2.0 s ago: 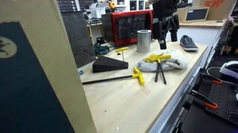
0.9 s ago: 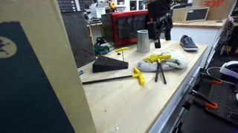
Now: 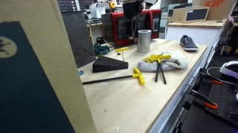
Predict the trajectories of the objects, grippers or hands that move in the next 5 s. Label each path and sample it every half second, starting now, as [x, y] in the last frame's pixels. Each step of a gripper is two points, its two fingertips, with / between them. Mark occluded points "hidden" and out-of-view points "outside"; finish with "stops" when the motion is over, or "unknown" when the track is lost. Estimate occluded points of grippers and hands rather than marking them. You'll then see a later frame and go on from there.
gripper: [136, 38]/[132, 44] [126, 39]/[129, 44] [118, 40]/[125, 43] [116, 43]/[125, 46] [114, 44]/[123, 47] [115, 49]/[123, 52] [118, 52]/[127, 56] [122, 53]/[127, 56] [124, 56]/[125, 57] stops

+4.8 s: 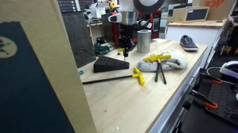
black wedge-shaped tool holder: [110, 64] [110, 62] [111, 60] [114, 61] [116, 62] [115, 61] [113, 61] [112, 61] [111, 61] [109, 59] [106, 56]
small yellow T-handle hex key: [124, 53] [124, 51] [124, 49] [126, 48] [128, 49] [126, 49] [124, 48] [123, 50] [122, 50] [119, 48] [116, 47]
gripper: [125, 56]/[126, 57] [125, 55]/[125, 55] [125, 51]/[125, 51] [128, 51]/[129, 52] [130, 52]/[131, 53] [129, 51]/[130, 52] [126, 51]/[127, 51] [125, 53]/[126, 54] [123, 53]/[124, 54] [124, 53]/[124, 54] [118, 50]/[118, 51]

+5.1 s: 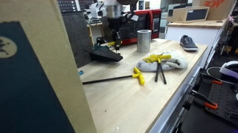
black wedge-shaped tool holder: [106, 55] [105, 60] [108, 62] [108, 63] [108, 64] [108, 64] [106, 65] [105, 65] [108, 64] [110, 60] [113, 57]
small yellow T-handle hex key: [116, 46] [116, 49] [120, 50] [120, 51] [120, 51] [119, 52] [118, 52] [118, 52] [121, 51] [121, 49] [122, 48]
gripper: [117, 49]/[117, 50] [117, 54]/[118, 54] [122, 55]/[123, 55] [125, 53]/[126, 53] [124, 54]/[124, 54] [120, 54]/[121, 55] [118, 55]/[119, 56] [120, 56]/[120, 56] [124, 55]/[124, 56] stops

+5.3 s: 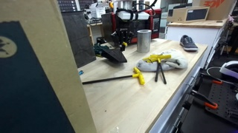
black wedge-shaped tool holder: [114, 55] [118, 56] [121, 56] [120, 60] [120, 63] stops
small yellow T-handle hex key: [122, 47] [118, 45] [115, 43] [116, 48] [120, 49] [128, 47] [132, 43] [142, 43] [153, 44] [148, 52] [140, 62]
gripper: [123, 51]/[122, 51] [120, 46]/[119, 47] [117, 48]/[116, 48] [118, 53]/[117, 53] [120, 56]/[121, 56] [131, 49]/[131, 49] [133, 48]/[134, 48] [144, 51]/[144, 50] [154, 48]/[154, 47] [161, 49]/[161, 49] [162, 48]/[163, 47]

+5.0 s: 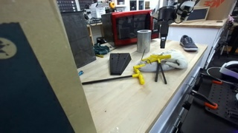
black wedge-shaped tool holder: [120, 63] [120, 63] [120, 63] [120, 63] [120, 63] [120, 63] [119, 63] [118, 63] [116, 63] [114, 63] [112, 63]
gripper: [162, 48]/[163, 47] [159, 44]/[158, 43] [148, 43]/[148, 45] [135, 44]/[133, 47] [133, 46]/[128, 49] [133, 51]/[130, 52] [134, 58]/[134, 58] [131, 56]/[131, 56] [126, 56]/[126, 56] [123, 55]/[123, 55] [119, 54]/[119, 54]

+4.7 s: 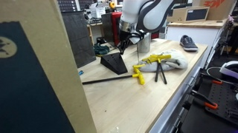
black wedge-shaped tool holder: [114, 63] [111, 64] [108, 64] [106, 64] [106, 64] [106, 64] [106, 64] [106, 64] [105, 63] stops
gripper: [122, 54]/[121, 54] [117, 55]/[117, 55] [113, 55]/[113, 55] [103, 53]/[103, 53] [89, 67]/[89, 67] [101, 69]/[101, 69] [112, 72]/[112, 72] [113, 70]/[113, 70] [114, 70]/[114, 70] [116, 68]/[116, 68] [119, 68]/[119, 68]

